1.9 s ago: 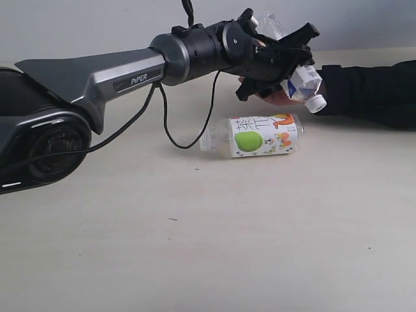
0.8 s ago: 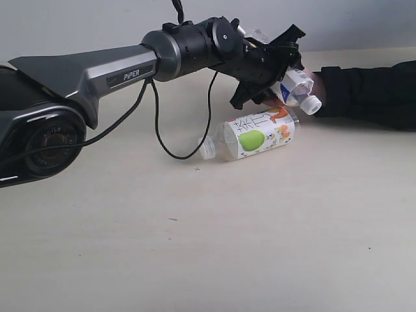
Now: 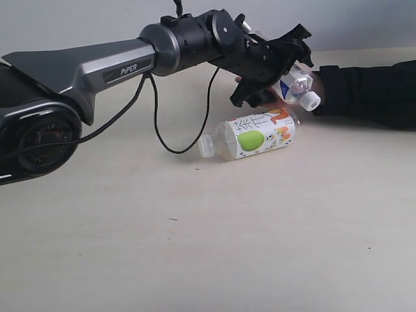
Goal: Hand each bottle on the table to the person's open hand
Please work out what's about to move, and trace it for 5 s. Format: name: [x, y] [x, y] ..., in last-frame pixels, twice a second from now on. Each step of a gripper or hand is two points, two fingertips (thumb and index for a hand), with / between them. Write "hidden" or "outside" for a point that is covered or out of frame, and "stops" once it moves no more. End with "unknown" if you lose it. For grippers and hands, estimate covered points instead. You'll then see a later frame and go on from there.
clear bottle with blue and white label: [281, 70] [283, 68] [332, 56] [381, 43] hidden hidden hidden hidden hidden hidden hidden
person's hand: [278, 59]/[237, 78] [283, 57]/[246, 77] [325, 34]/[291, 51] [367, 11]/[337, 25] outside outside outside [294, 26]/[260, 43] [278, 46]/[248, 56] [267, 59]/[240, 64] [266, 60]/[240, 62]
robot's left gripper: [281, 96]/[315, 63] [283, 88]/[323, 58] [287, 74]/[321, 58] [298, 54]/[298, 53] [237, 77]/[237, 77] [128, 93]/[128, 94] [128, 96]/[128, 97] [130, 143]/[130, 143] [73, 88]/[73, 88] [63, 83]/[63, 83] [63, 84]/[64, 84]

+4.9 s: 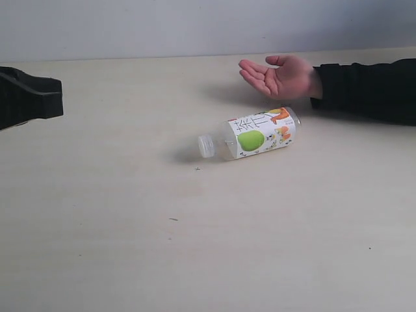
clear bottle with fruit label: [252, 135] [252, 135] [252, 135] [252, 135] [252, 133] [263, 88] [279, 53] [280, 65] [278, 72] stops
person's hand: [266, 60]/[240, 62] [266, 60]/[240, 63] [266, 60]/[244, 66] [267, 62]/[244, 68] [268, 63]/[244, 70] [265, 65]/[239, 77] [261, 66]/[236, 77] [262, 65]/[236, 76] [267, 64]/[241, 76] [272, 62]/[242, 74] [276, 59]/[241, 73]
robot's right gripper: outside [271, 37]/[271, 35] [230, 127]/[213, 84] [223, 142]/[205, 102] [218, 147]/[205, 119] [206, 110]/[206, 76] [213, 40]/[242, 16] [216, 69]/[243, 50] [216, 75]/[241, 55] [215, 68]/[246, 45] [234, 23]/[250, 12]

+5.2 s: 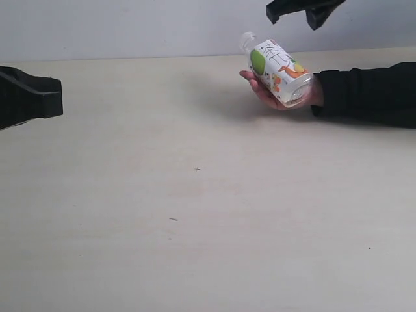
clear bottle with fruit label: [278, 72] [288, 65] hidden hidden hidden hidden hidden hidden hidden hidden hidden
person's hand: [278, 58]/[240, 73] [291, 51]/[254, 61] outside outside outside outside outside outside outside outside outside
robot's left gripper: [63, 84]/[63, 84] [63, 84]/[63, 84] [63, 84]/[63, 84] [63, 84]/[63, 84] [63, 84]/[63, 84] [63, 84]/[63, 84] [63, 84]/[63, 84] [63, 84]/[63, 84] [64, 91]/[65, 91] [52, 133]/[52, 133] [4, 142]/[5, 142]
robot's right gripper: [262, 14]/[262, 14] outside outside outside outside outside stops

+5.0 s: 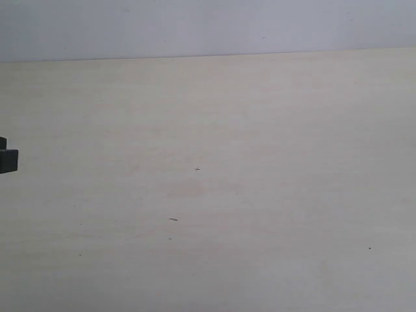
robot's left gripper: [4, 142]/[5, 142] outside outside outside outside outside stops

